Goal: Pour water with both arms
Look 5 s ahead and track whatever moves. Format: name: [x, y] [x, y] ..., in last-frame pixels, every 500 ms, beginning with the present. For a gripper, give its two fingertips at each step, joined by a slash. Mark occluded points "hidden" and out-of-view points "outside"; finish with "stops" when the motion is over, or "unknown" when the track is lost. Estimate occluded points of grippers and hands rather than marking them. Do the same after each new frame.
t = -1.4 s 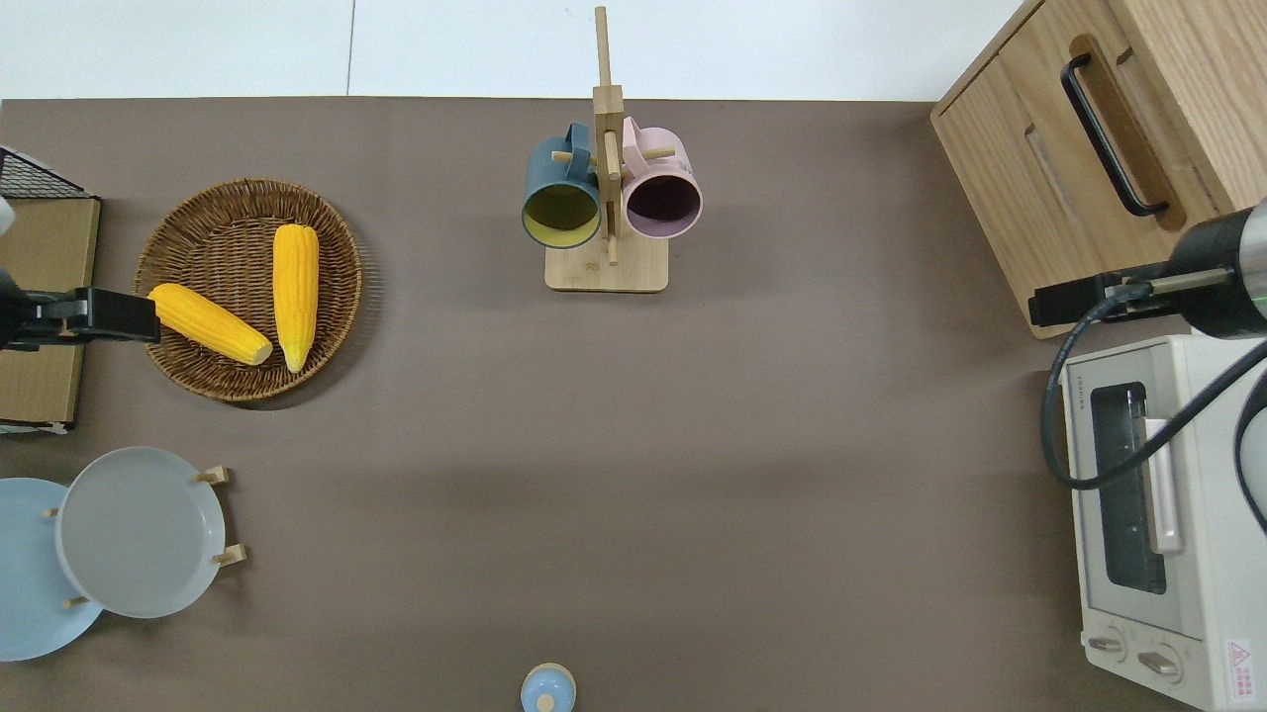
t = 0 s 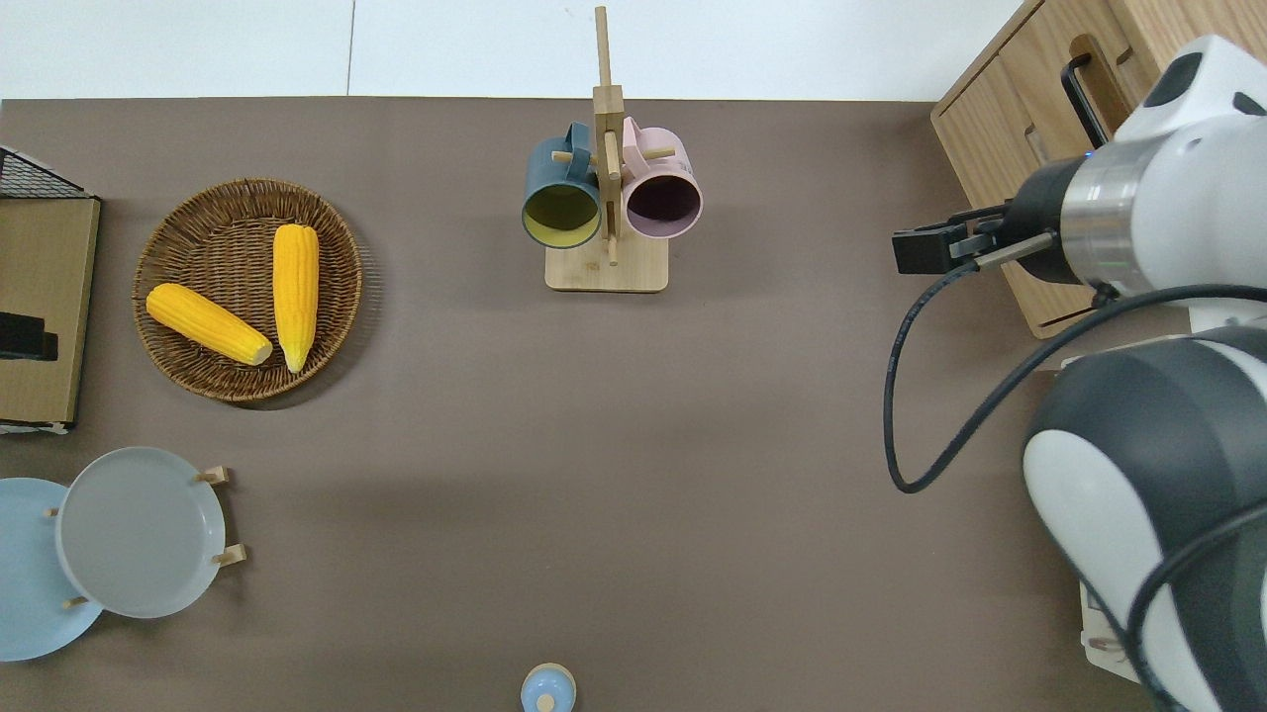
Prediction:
right gripper: [899, 265]/[895, 241] [842, 255]/[847, 234] [786, 245]/[799, 227] [736, 236]/[756, 221] [715, 228]/[738, 217] [693, 220]/[719, 213] [677, 213]/[705, 209] [675, 209]/[704, 205] stops

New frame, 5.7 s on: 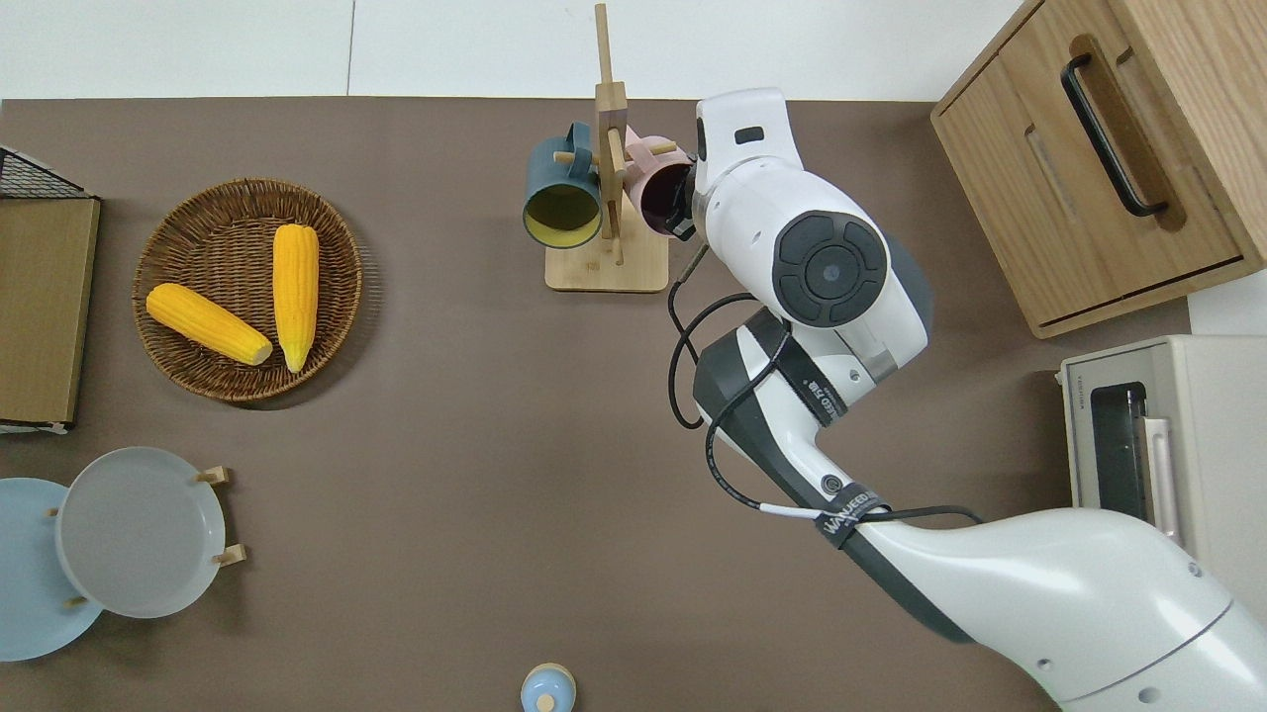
pink mug: [661, 184] [661, 184] [662, 181] [668, 174] [672, 174] [692, 178] [712, 182] [779, 184] [846, 194] [805, 245] [747, 301]
right gripper: [683, 200]/[695, 196] [683, 200]/[695, 196] [684, 197]/[696, 193] [693, 190]/[705, 186] [698, 190]/[710, 186] [720, 194]/[732, 190] [741, 197]/[753, 193] [809, 200]/[821, 196] [880, 207]/[891, 203] [842, 256]/[855, 252] [787, 312]/[802, 308]

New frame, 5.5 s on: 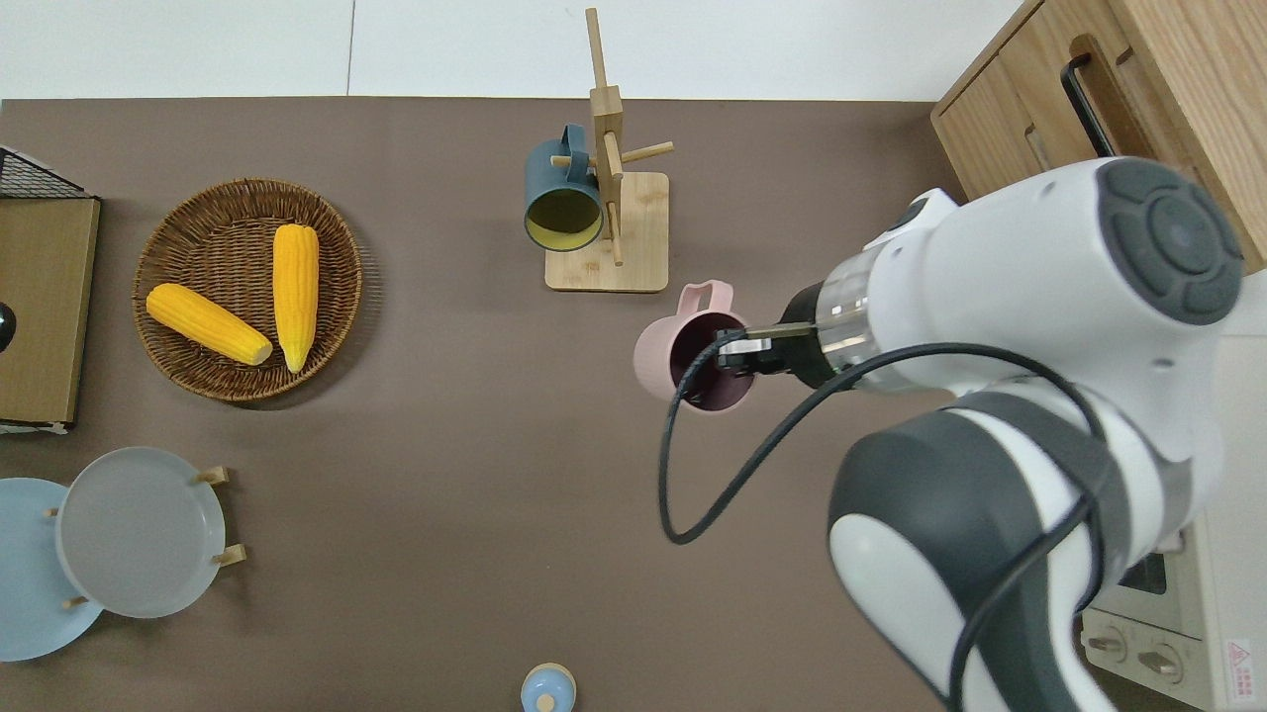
pink mug: [693, 354] [593, 402] [509, 429] [466, 438] [453, 427] [443, 424] [441, 417] [437, 410] stops
clear water bottle: [0, 326] [44, 375] [107, 421] [147, 459] [160, 465] [168, 466] [171, 467] [174, 467] [179, 467] [195, 471] [239, 483]
left gripper: outside [32, 384]/[40, 340] [99, 431]/[105, 390] [140, 473]/[147, 430] [156, 477]/[160, 435] [165, 477]/[168, 437] [169, 478]/[171, 437] [172, 479]/[174, 438] [178, 479]/[180, 439] [196, 482]/[197, 442] [245, 494]/[246, 456]
right gripper: [737, 364]/[752, 360] [634, 408]/[650, 406] [542, 435]/[556, 435] [492, 444]/[506, 444] [477, 435]/[491, 435] [467, 432]/[479, 432] [463, 425]/[476, 426] [458, 418]/[478, 421] [447, 414]/[479, 420] [459, 395]/[493, 401] [538, 350]/[569, 359]

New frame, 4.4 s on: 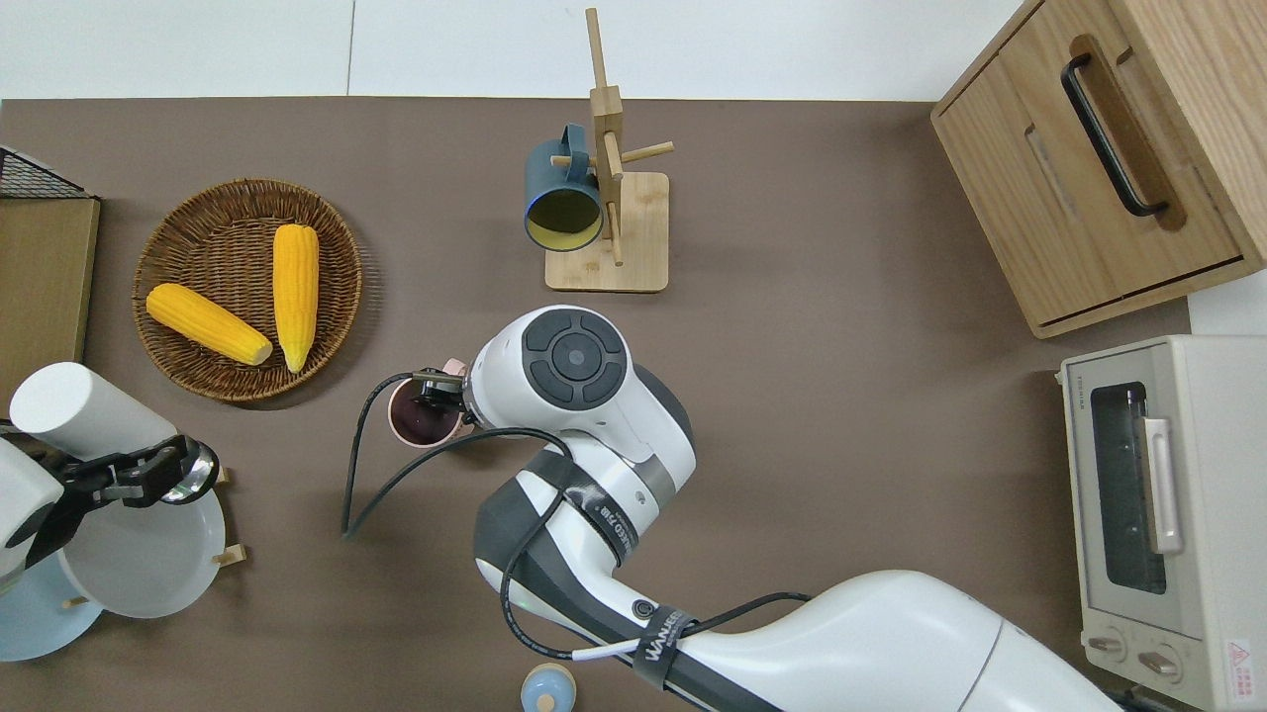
clear water bottle: [186, 469] [229, 480] [284, 500] [331, 518] [362, 530] [381, 536] [391, 534] [395, 526] [392, 508] stops
left gripper: [186, 481]/[188, 439] [234, 490]/[234, 452] [292, 515]/[296, 475] [340, 538]/[347, 496] [373, 553]/[382, 510] [396, 556]/[406, 518] [414, 548]/[422, 516] [422, 532]/[428, 507] [424, 514]/[430, 495] stops
right gripper: [447, 403]/[481, 409] [507, 359]/[539, 369] [702, 312]/[728, 319] [866, 307]/[874, 299] [970, 339]/[967, 317] [1007, 362]/[1007, 339] stops

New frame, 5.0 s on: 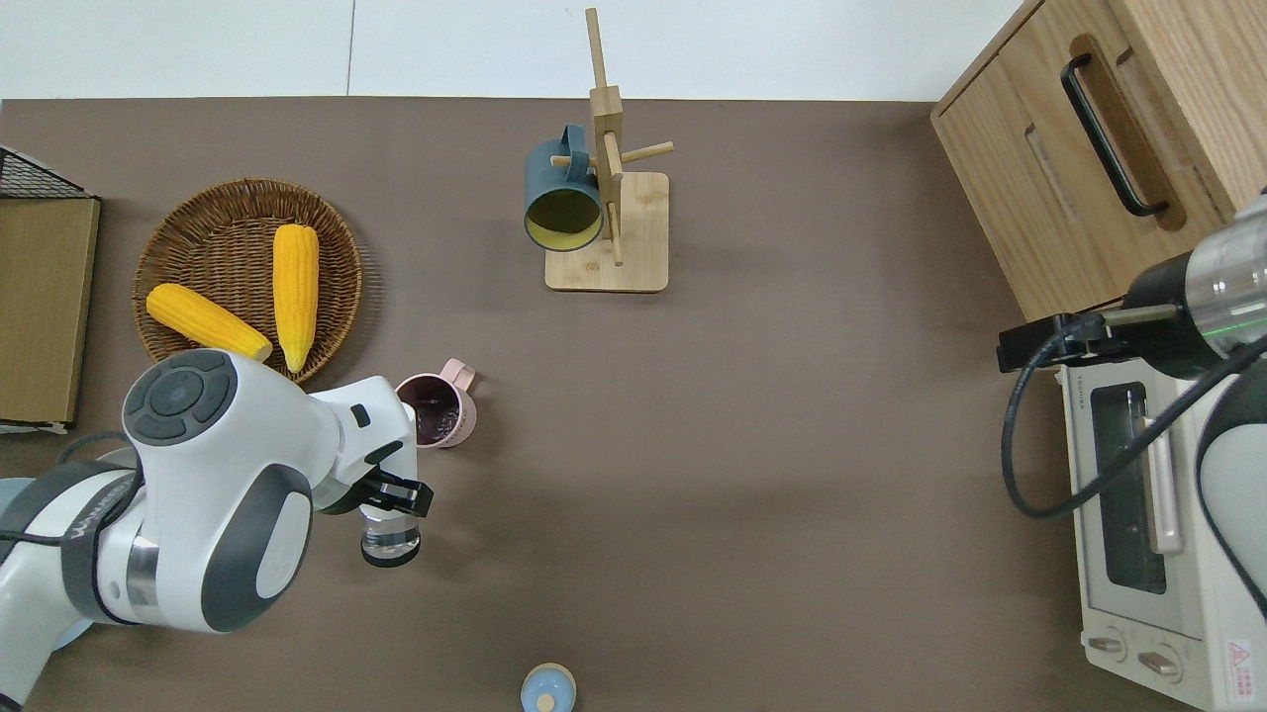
clear water bottle: [390, 498] [390, 498] [390, 498] [390, 497] [389, 496] [385, 496] [384, 503] [384, 519] [377, 500] [318, 445] [213, 375]
left gripper: [424, 514]/[432, 492] [425, 514]/[432, 492] [426, 514]/[433, 491] [426, 513]/[434, 488] [424, 512]/[432, 487] [421, 512]/[429, 485] [418, 509]/[426, 485] [411, 527]/[419, 499] [398, 508]/[406, 477] [327, 454]/[332, 418] [271, 415]/[275, 376]

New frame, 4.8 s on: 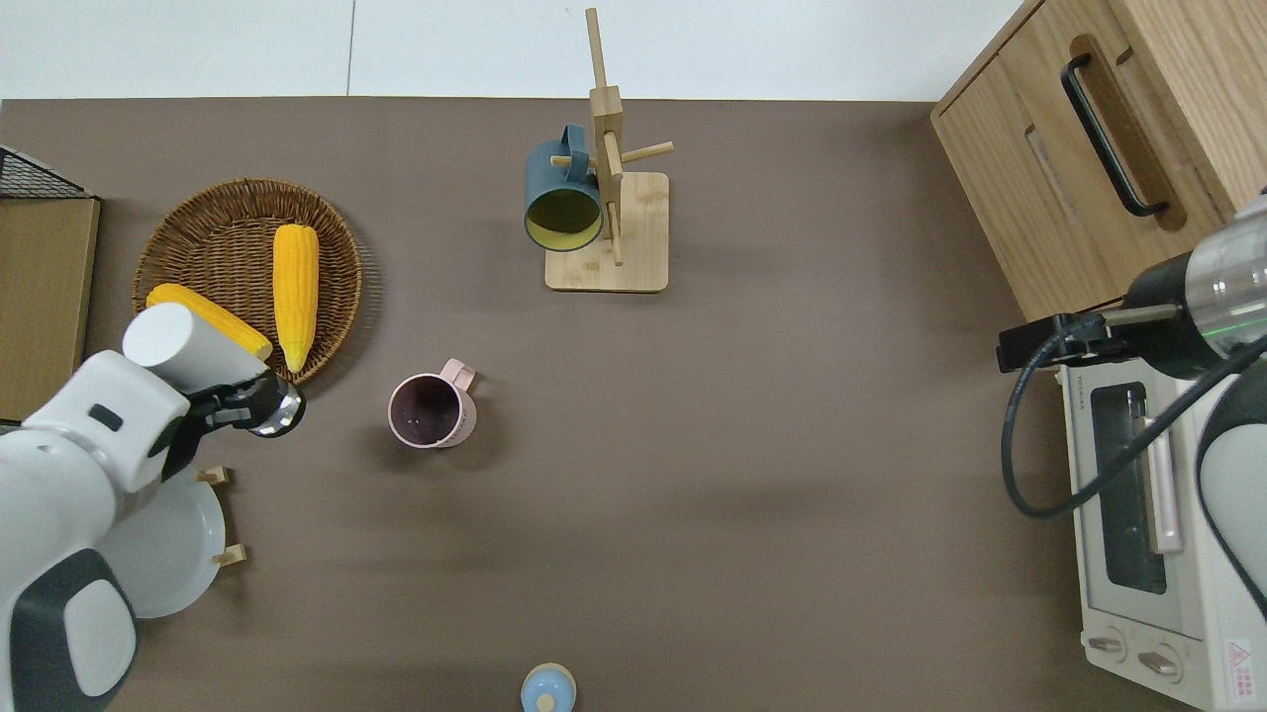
clear water bottle: [271, 405] [126, 329] [0, 263] hidden hidden hidden hidden hidden hidden hidden hidden

